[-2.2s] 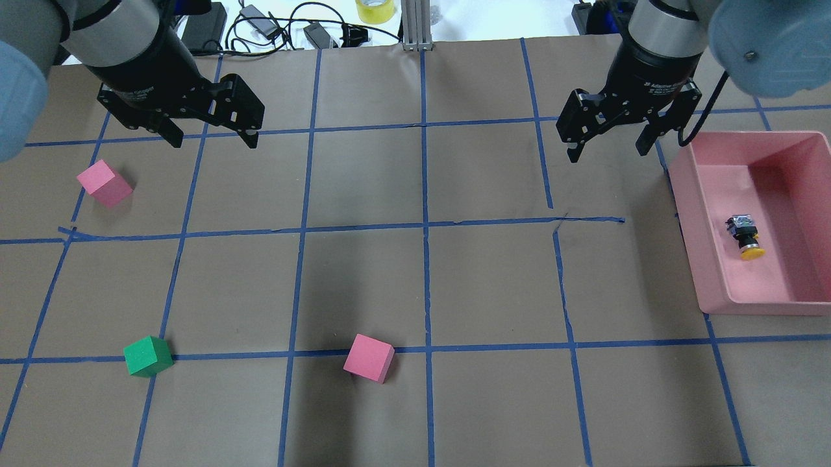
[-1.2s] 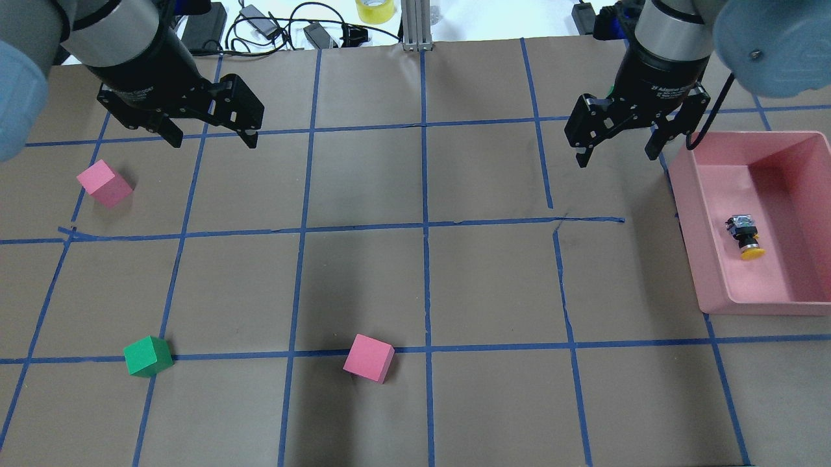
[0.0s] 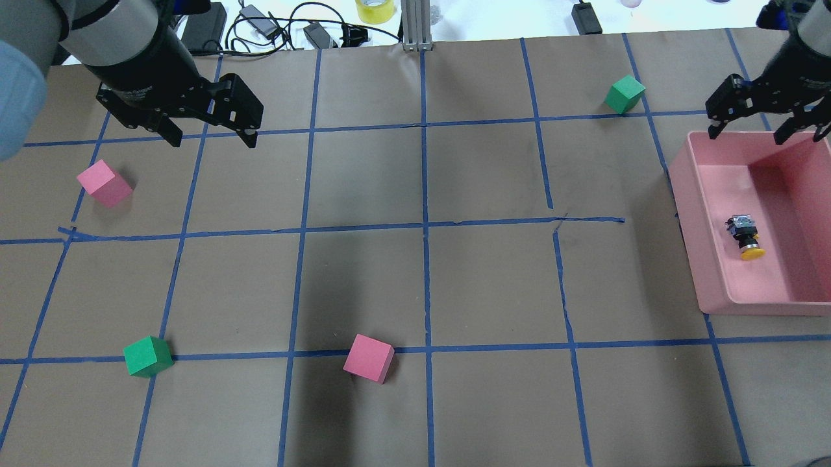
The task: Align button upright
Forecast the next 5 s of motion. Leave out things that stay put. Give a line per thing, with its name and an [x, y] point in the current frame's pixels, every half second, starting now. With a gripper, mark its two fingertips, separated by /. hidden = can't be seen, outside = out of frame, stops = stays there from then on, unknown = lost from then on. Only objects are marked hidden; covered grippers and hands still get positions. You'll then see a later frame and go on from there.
black push button with yellow cap: [745, 236] [745, 236] [745, 236] [745, 236] [742, 234] [751, 219] [737, 190] [683, 154] [586, 142] [481, 151] [434, 165]
robot's right gripper: [726, 139]/[786, 145] [731, 172]/[788, 178] [724, 202]/[778, 205] [724, 218]/[775, 221] [719, 231]/[758, 235] [737, 228]/[759, 230] [765, 186]/[789, 187] [716, 145]/[738, 145] [567, 142]/[587, 142] [471, 149]/[489, 150] [426, 166]/[443, 168]

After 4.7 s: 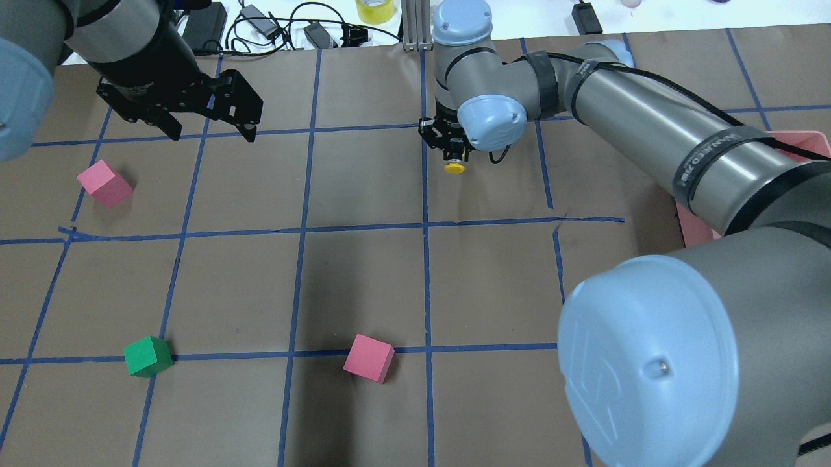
black push button with yellow cap: [454, 154] [421, 172] [413, 178] [409, 182] [409, 182] [409, 182] [409, 182] [409, 182] [409, 182] [409, 179] [408, 166]
robot's left gripper: [182, 136]/[250, 136] [188, 122]/[255, 121] [203, 130]/[267, 130] [217, 149]/[279, 149] [272, 171]/[328, 171] [319, 193]/[367, 195] [356, 197]/[398, 203] [378, 197]/[417, 206] [388, 195]/[422, 204] [397, 190]/[420, 196] [401, 175]/[418, 178]
robot's right gripper: [449, 155]/[467, 156] [415, 172]/[432, 174] [402, 180]/[420, 182] [391, 166]/[435, 169] [452, 135]/[500, 137] [546, 126]/[602, 130] [597, 141]/[659, 142] [597, 140]/[661, 140] [579, 140]/[642, 140] stops

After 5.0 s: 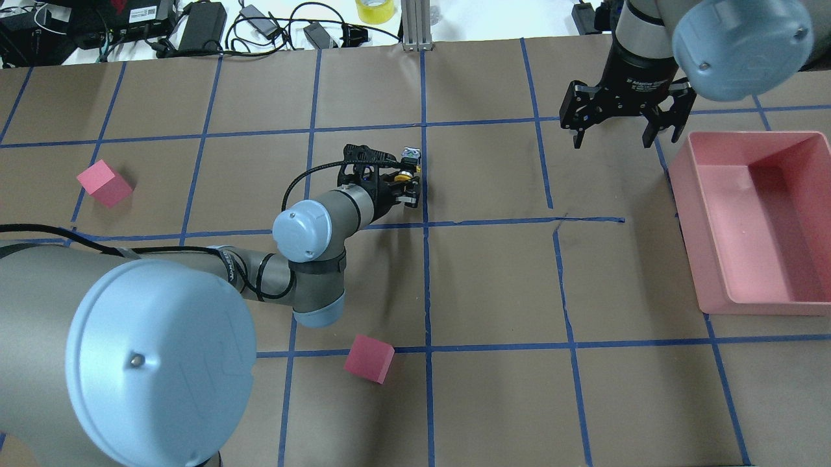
black push button with yellow cap: [408, 167] [409, 154] [407, 164] [411, 197] [424, 204] [423, 206] stops
robot's left gripper: [400, 176]/[417, 180] [402, 163]/[420, 163] [400, 174]/[420, 169] [405, 207]/[425, 197] [422, 209]/[440, 198] [419, 213]/[437, 202] [418, 218]/[443, 200] [389, 198]/[427, 168] [338, 159]/[385, 133] [276, 140]/[334, 130] [247, 156]/[309, 152]

